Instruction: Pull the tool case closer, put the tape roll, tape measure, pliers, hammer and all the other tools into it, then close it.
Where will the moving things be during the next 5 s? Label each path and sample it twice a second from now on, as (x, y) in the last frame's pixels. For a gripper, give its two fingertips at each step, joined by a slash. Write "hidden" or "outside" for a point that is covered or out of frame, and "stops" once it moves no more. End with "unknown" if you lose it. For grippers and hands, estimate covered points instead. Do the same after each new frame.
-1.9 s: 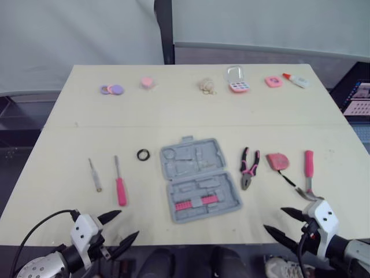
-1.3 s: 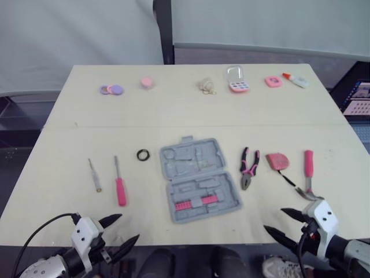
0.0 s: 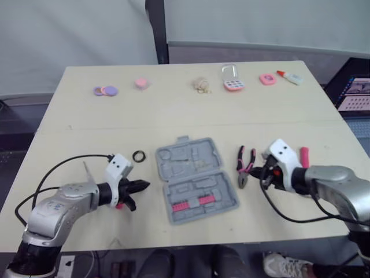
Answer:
grey tool case: (196, 180) (196, 180) (196, 180) (197, 182) (199, 187) (199, 192) (199, 199) (199, 206) (200, 209) (200, 212) (200, 213)
left gripper: (149, 183)/(149, 184) (157, 184)/(157, 185) (164, 184)/(163, 186) (169, 183)/(168, 185) (170, 185)/(170, 187) (171, 188)/(170, 190) (170, 195)/(170, 196) (169, 201)/(169, 203) (169, 205)/(169, 207) (168, 209)/(168, 210) (168, 209)/(168, 211)
right gripper: (247, 170)/(246, 171) (236, 168)/(236, 170) (226, 167)/(226, 168) (223, 169)/(223, 171) (225, 178)/(225, 180) (226, 186)/(226, 187) (226, 193)/(226, 194) (227, 199)/(227, 200) (226, 202)/(226, 203) (226, 203)/(226, 204) (226, 205)/(226, 206)

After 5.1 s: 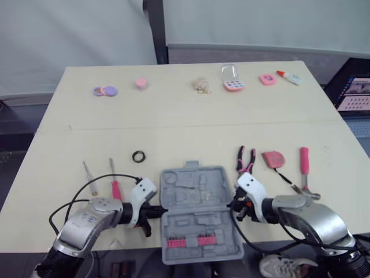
left gripper: (168, 210)/(168, 211) (147, 205)/(147, 206) (124, 207)/(125, 210) (93, 229)/(110, 247) (101, 217)/(116, 236) (129, 187)/(140, 209) (128, 183)/(139, 207) (129, 161)/(135, 181) (134, 155)/(138, 175) stops
right gripper: (226, 205)/(226, 206) (246, 208)/(246, 209) (262, 211)/(261, 213) (276, 214)/(262, 235) (279, 208)/(264, 229) (286, 187)/(271, 214) (279, 195)/(267, 225) (283, 192)/(271, 221) (287, 195)/(272, 223) stops

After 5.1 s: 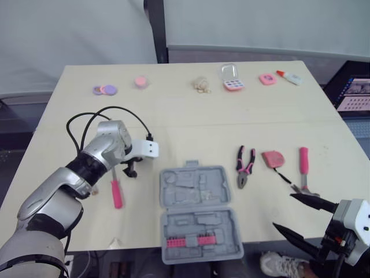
black tape roll: (138, 157) (135, 161) (144, 165) (156, 169) (165, 172) (172, 175) (171, 176) stops
left gripper: (135, 153)/(137, 174) (136, 157)/(137, 167) (145, 161)/(147, 170) (157, 165)/(159, 173) (165, 168)/(168, 177) (172, 171)/(174, 180) (171, 172)/(174, 181) (171, 173)/(173, 184) (171, 173)/(173, 183) (169, 169)/(171, 177) (165, 163)/(168, 170)
right gripper: (290, 194)/(272, 222) (291, 195)/(273, 223) (293, 197)/(275, 224) (299, 197)/(280, 225) (307, 198)/(288, 226) (313, 198)/(294, 228) (314, 200)/(295, 229) (313, 200)/(294, 229) (312, 198)/(293, 227) (310, 194)/(291, 223) (307, 190)/(287, 217)

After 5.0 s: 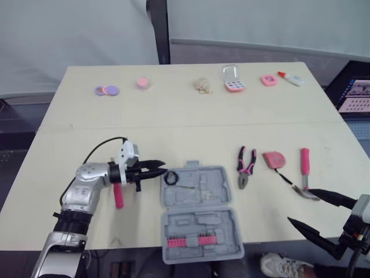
left gripper: (165, 163)/(168, 170) (173, 168)/(173, 177) (175, 170)/(176, 180) (175, 171)/(176, 180) (168, 170)/(170, 179) (132, 179)/(135, 188) (113, 223)/(118, 231) (113, 234)/(116, 238) (114, 229)/(119, 238) (113, 220)/(124, 243) (128, 192)/(140, 219)
right gripper: (307, 190)/(287, 217) (305, 190)/(285, 217) (305, 190)/(286, 217) (305, 191)/(286, 217) (302, 192)/(282, 218) (283, 190)/(267, 217) (273, 199)/(261, 226) (275, 217)/(269, 232) (279, 222)/(273, 234) (284, 217)/(271, 236) (284, 194)/(271, 210)

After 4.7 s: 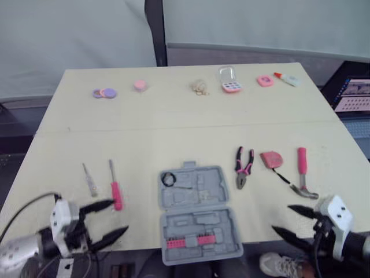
pink tape measure: (272, 159) (270, 158) (269, 158) (268, 157) (267, 157) (267, 157) (266, 163) (263, 179) (260, 192) (258, 200) (258, 202)
left gripper: (115, 200)/(129, 226) (137, 186)/(147, 215) (148, 180)/(157, 211) (147, 184)/(157, 215) (145, 187)/(155, 217) (145, 184)/(156, 214) (148, 184)/(158, 214) (150, 187)/(158, 218) (151, 189)/(159, 221) stops
right gripper: (287, 206)/(271, 226) (282, 185)/(271, 199) (278, 171)/(269, 182) (274, 165)/(262, 175) (272, 164)/(258, 171) (268, 167)/(266, 170) (262, 172)/(260, 174) (262, 191)/(261, 194) (261, 207)/(260, 209) (258, 215)/(257, 218) (262, 215)/(259, 220)

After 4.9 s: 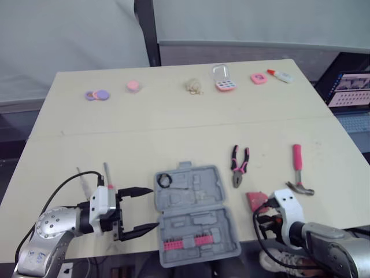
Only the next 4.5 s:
pink tape measure: (258, 202) (259, 202) (260, 203) (260, 203) (260, 203) (260, 203) (260, 202) (256, 190) (249, 170) (224, 172)
left gripper: (153, 191)/(160, 223) (149, 192)/(155, 226) (145, 194)/(151, 228) (137, 195)/(142, 230) (135, 195)/(140, 231) (135, 197)/(140, 233) (134, 199)/(139, 235) (139, 197)/(144, 232) (149, 193)/(154, 227) (144, 185)/(153, 215)
right gripper: (258, 217)/(257, 220) (274, 211)/(267, 221) (290, 204)/(278, 223) (280, 184)/(275, 209) (267, 186)/(267, 212) (260, 188)/(262, 213) (258, 190)/(260, 213) (255, 179)/(257, 201) (250, 158)/(251, 182) (225, 162)/(226, 181)

